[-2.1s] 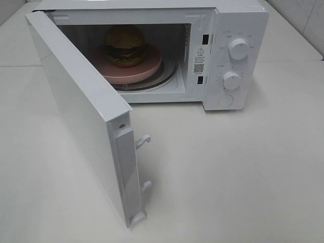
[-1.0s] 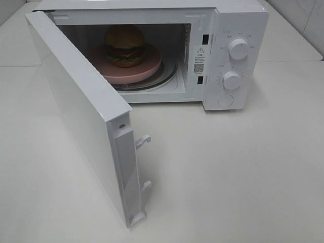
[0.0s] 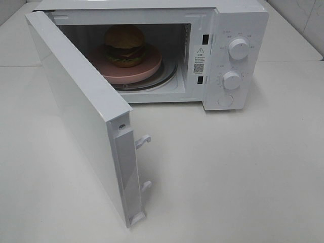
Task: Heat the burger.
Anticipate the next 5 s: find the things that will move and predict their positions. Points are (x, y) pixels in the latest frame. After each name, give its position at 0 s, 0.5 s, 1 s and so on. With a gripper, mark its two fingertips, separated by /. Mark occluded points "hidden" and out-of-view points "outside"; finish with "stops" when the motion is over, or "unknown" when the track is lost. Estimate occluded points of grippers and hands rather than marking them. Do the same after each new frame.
white microwave door: (84, 110) (84, 110) (84, 110) (84, 110) (84, 110) (93, 104) (122, 80) (126, 65) (126, 63) stops
left gripper: outside outside outside outside (35, 85)/(38, 90) (60, 84)/(63, 89) (86, 75)/(89, 80) (111, 60)/(115, 64) (152, 58)/(156, 60) (154, 51)/(158, 54) (124, 68)/(129, 71)

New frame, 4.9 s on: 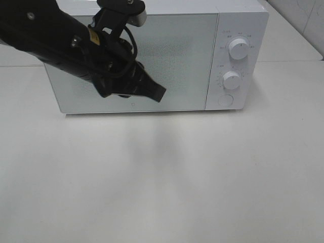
left gripper: (137, 66)/(141, 69) (75, 78)/(82, 82) outside outside outside outside outside outside outside outside outside

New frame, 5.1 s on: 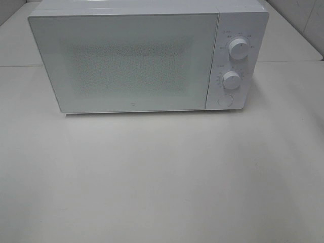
right gripper: outside (303, 55)/(323, 56) (238, 91)/(290, 88) (218, 82)/(264, 83) (209, 78)/(252, 80) (206, 76)/(248, 79) (206, 76)/(248, 78) (211, 77)/(245, 78) (214, 77)/(244, 77) (218, 77)/(243, 78) (222, 77)/(241, 78)

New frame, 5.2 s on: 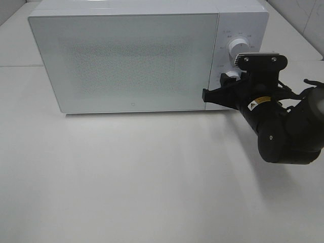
right gripper: (224, 77)/(241, 78) (229, 74)/(236, 86) (234, 72)/(231, 91) (235, 72)/(230, 91) (234, 72)/(228, 92) (233, 68)/(225, 95) (234, 68)/(225, 100) (240, 70)/(231, 105) (244, 60)/(241, 92) (244, 46)/(256, 62) (246, 69)/(270, 64)

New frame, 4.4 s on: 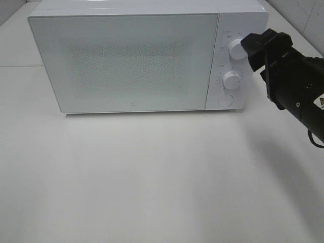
right gripper: (244, 42)/(253, 62) (246, 65)/(267, 64) (248, 88)/(282, 65) outside outside outside outside outside outside outside outside

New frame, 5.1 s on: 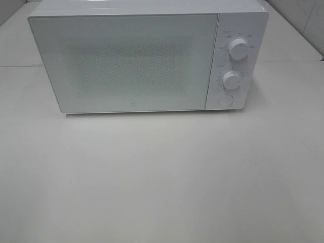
right gripper: outside outside outside outside (296, 121)/(293, 126) (284, 118)/(281, 123) (269, 115)/(267, 119) (246, 113)/(244, 116) (227, 110)/(225, 114) (224, 103)/(222, 106) (223, 99)/(222, 102)

